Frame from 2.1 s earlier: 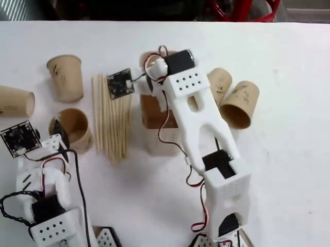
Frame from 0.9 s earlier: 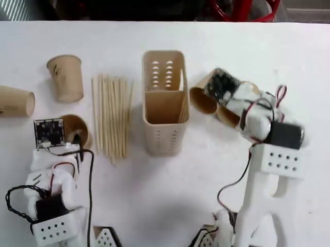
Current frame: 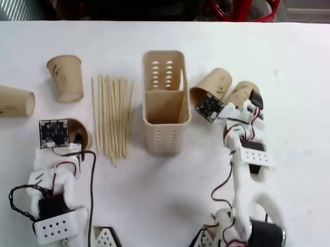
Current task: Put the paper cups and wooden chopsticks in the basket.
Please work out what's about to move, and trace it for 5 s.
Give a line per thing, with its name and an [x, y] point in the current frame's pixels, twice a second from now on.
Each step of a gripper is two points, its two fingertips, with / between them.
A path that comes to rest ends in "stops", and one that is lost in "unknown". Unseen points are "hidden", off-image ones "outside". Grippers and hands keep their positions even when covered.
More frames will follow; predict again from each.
brown paper cup: [240, 104] [239, 104] [251, 121] [231, 136] [196, 113] [161, 81] [166, 77] [165, 75] stops
right gripper: [235, 114]/[255, 92] [237, 113]/[249, 96] [253, 127]/[259, 120] [240, 142]/[245, 136] [209, 118]/[214, 113] [177, 81]/[182, 76] [181, 72]/[189, 67] [175, 59]/[197, 50] [168, 47]/[205, 33] [211, 81]/[248, 61] [210, 99]/[246, 77]

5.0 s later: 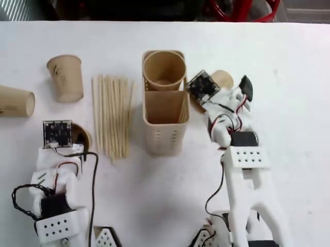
brown paper cup: [211, 93] [211, 93] [210, 89] [211, 87] [216, 93] [219, 95] [219, 95] [216, 95] [206, 92] [192, 86] [168, 78]
right gripper: [210, 99]/[246, 77] [211, 102]/[249, 86] [208, 101]/[247, 83] [209, 105]/[247, 86] [212, 108]/[250, 98] [207, 110]/[244, 101] [205, 108]/[241, 99] [214, 105]/[236, 99] [221, 97]/[227, 95] [213, 85]/[219, 84] [190, 73]/[197, 71]

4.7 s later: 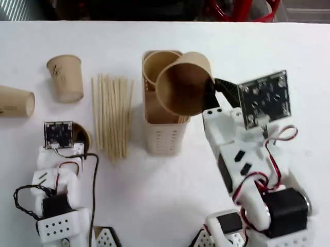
brown paper cup: [164, 74] [164, 74] [164, 74] [164, 74] [165, 73] [171, 73] [173, 73] [169, 73] stops
brown paper cup: [186, 84] [157, 75] [157, 70] [159, 69] [159, 67] [171, 70] [173, 70] [169, 70] stops
brown paper cup: [72, 139] [72, 139] [72, 139] [72, 139] [72, 139] [72, 139] [72, 139] [67, 142] [57, 151] [51, 160] [48, 164]
left gripper: [80, 132]/[65, 136] [80, 132]/[65, 136] [80, 132]/[65, 136] [80, 132]/[65, 136] [80, 132]/[65, 136] [80, 132]/[65, 136] [80, 132]/[65, 136] [68, 135]/[48, 140] [44, 142]/[19, 147] [31, 147]/[7, 149] [24, 157]/[2, 160]
right gripper: [209, 81]/[216, 79] [178, 67]/[184, 66] [173, 58]/[184, 57] [171, 49]/[201, 49] [172, 40]/[213, 41] [182, 58]/[222, 54] [195, 81]/[235, 76] [214, 122]/[246, 117] [228, 155]/[244, 150] [231, 162]/[240, 157] [232, 165]/[239, 161]

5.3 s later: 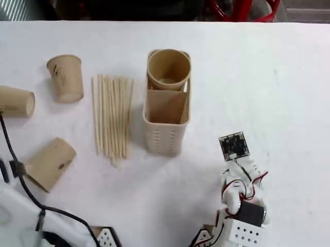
brown paper cup: [48, 164] [48, 164] [60, 153] [62, 145] [49, 142] [41, 140] [45, 141] [43, 140] [36, 138] [24, 136] [23, 104]
left gripper: [24, 169]/[3, 172] [48, 179]/[23, 175] [72, 168]/[43, 164] [80, 151]/[48, 147] [65, 124]/[34, 121] [50, 126]/[22, 123] [70, 172]/[39, 165] [63, 163]/[37, 158] [57, 153]/[36, 149] [39, 142]/[32, 141] [39, 121]/[33, 119]

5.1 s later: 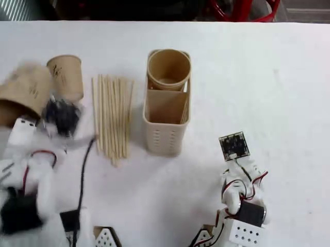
brown paper cup: [23, 96] [115, 37] [132, 47] [148, 58] [157, 63] [162, 65] [166, 67] [168, 67] stops
left gripper: [40, 116]/[34, 114] [118, 67]/[111, 63] [138, 70]/[132, 65] [158, 72]/[152, 67] [169, 74]/[158, 66] [173, 74]/[156, 62] [178, 75]/[153, 59] [158, 78]/[130, 64] [120, 83]/[93, 76] [83, 88]/[57, 87] [80, 100]/[54, 99]

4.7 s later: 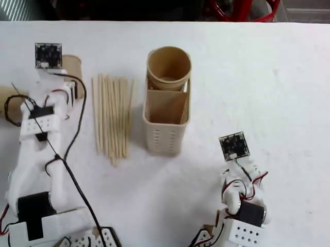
brown paper cup: [67, 78] [67, 78] [67, 78] [66, 78] [65, 78] [65, 79] [63, 79] [63, 79] [63, 86] [64, 93] [64, 93]
left gripper: [77, 91]/[51, 93] [81, 106]/[56, 104] [81, 109]/[56, 105] [79, 112]/[56, 106] [77, 116]/[56, 107] [72, 107]/[52, 100] [62, 79]/[41, 82] [74, 97]/[55, 91] [78, 113]/[58, 103] [76, 112]/[53, 101] [81, 97]/[55, 89]

